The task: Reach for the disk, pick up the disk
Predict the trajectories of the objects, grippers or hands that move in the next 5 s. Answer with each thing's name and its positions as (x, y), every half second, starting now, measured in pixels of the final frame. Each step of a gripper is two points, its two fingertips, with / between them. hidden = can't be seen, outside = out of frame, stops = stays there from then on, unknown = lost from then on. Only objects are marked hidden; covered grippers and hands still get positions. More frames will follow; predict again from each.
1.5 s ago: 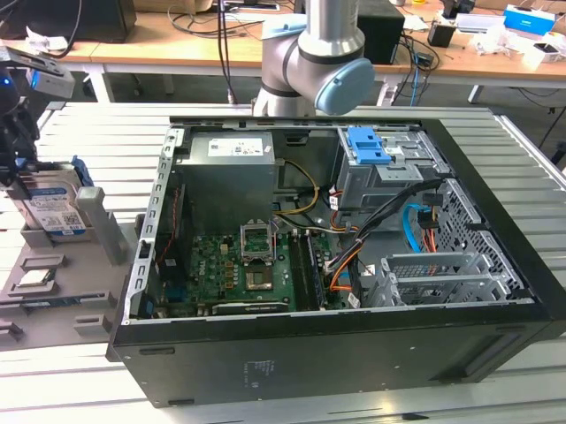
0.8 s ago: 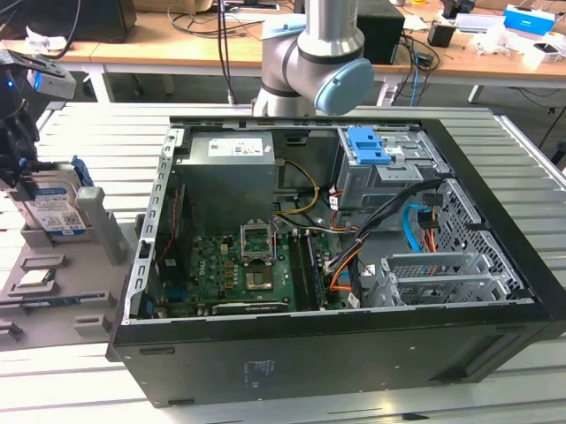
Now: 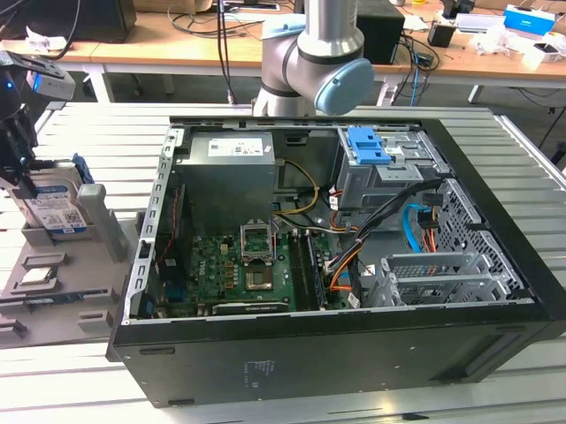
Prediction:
hard disk in blue caddy: (58, 202) (58, 202) (58, 202) (56, 199) (54, 196) (52, 193) (51, 190) (49, 186) (46, 182) (42, 177) (41, 174)
black two-finger gripper: (27, 197)/(33, 188) (27, 197)/(33, 188) (27, 197)/(33, 188) (25, 194)/(31, 185) (23, 192)/(29, 183) (21, 189)/(27, 180) (19, 186)/(25, 177) (16, 182)/(23, 173) (13, 177)/(19, 168) (10, 171)/(16, 163) (8, 169)/(15, 160)

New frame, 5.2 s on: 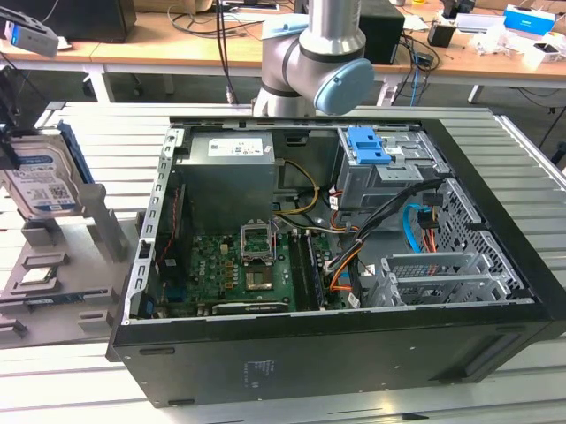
hard disk in blue caddy: (41, 173) (40, 171) (39, 167) (36, 162) (34, 155) (31, 149) (28, 144) (26, 138) (24, 132) (21, 127) (18, 121)
black two-finger gripper: (8, 168)/(14, 159) (7, 166)/(13, 157) (5, 162)/(11, 153) (3, 155)/(8, 147) (0, 148)/(5, 140) outside outside outside outside outside outside

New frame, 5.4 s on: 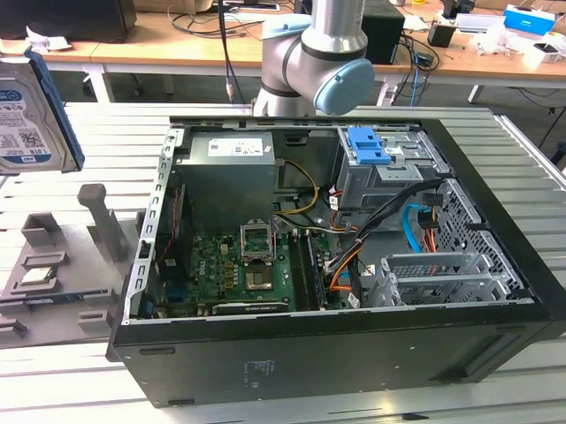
hard disk in blue caddy: (16, 116) (13, 108) (9, 100) (6, 92) (2, 82) (1, 72) (0, 64) (0, 56) (0, 47) (0, 39) (0, 33)

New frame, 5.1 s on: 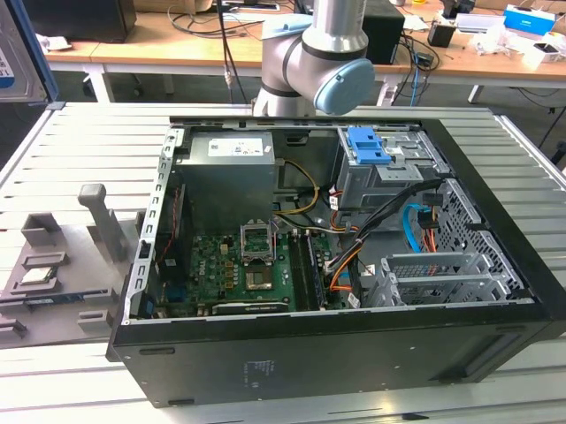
hard disk in blue caddy: (0, 32) (0, 31) (1, 30) (2, 30) (13, 30) (23, 31) (35, 31) (50, 31) (65, 32) (79, 32) (92, 33)

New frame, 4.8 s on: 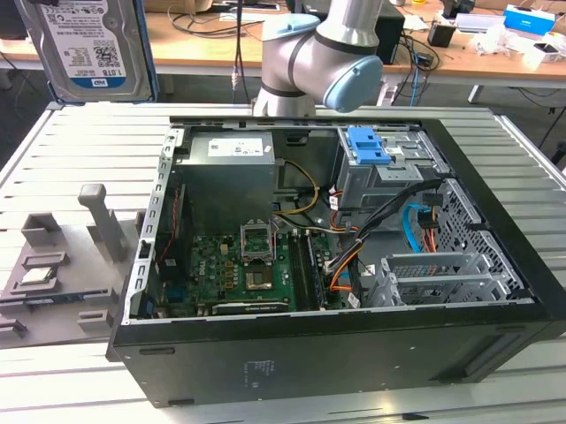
hard disk in blue caddy: (88, 33) (99, 33) (108, 33) (118, 34) (128, 34) (140, 34) (153, 34) (166, 34) (180, 34) (198, 35) (218, 35)
black two-finger gripper: (46, 4)/(55, 0) (57, 4)/(66, 0) (67, 5)/(76, 0) (78, 5)/(86, 0) (89, 6)/(97, 1) (103, 6)/(109, 1) (118, 7)/(124, 1) (132, 7)/(138, 2) (147, 8)/(153, 2) (168, 9)/(173, 2) (190, 9)/(194, 3)

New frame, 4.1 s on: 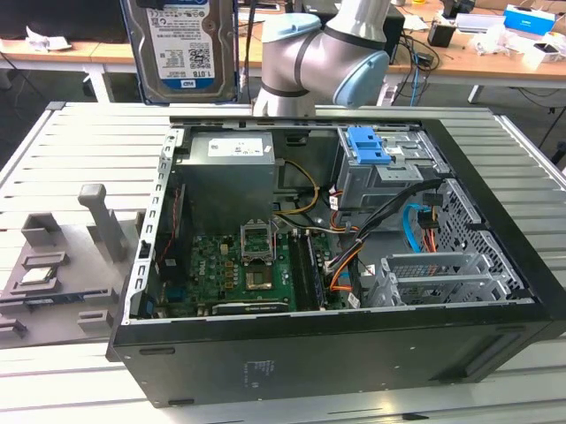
hard disk in blue caddy: (182, 34) (202, 35) (222, 35) (242, 36) (260, 36) (276, 37) (290, 37) (304, 37) (320, 38) (336, 38) (352, 38)
black two-finger gripper: (150, 8)/(156, 2) (172, 9)/(177, 2) (195, 9)/(198, 3) (217, 10)/(219, 3) (237, 11)/(238, 4) (254, 12)/(255, 5) (269, 13)/(270, 6) (286, 13)/(285, 6) (303, 14)/(302, 7) (320, 15)/(319, 8) (338, 15)/(335, 8)

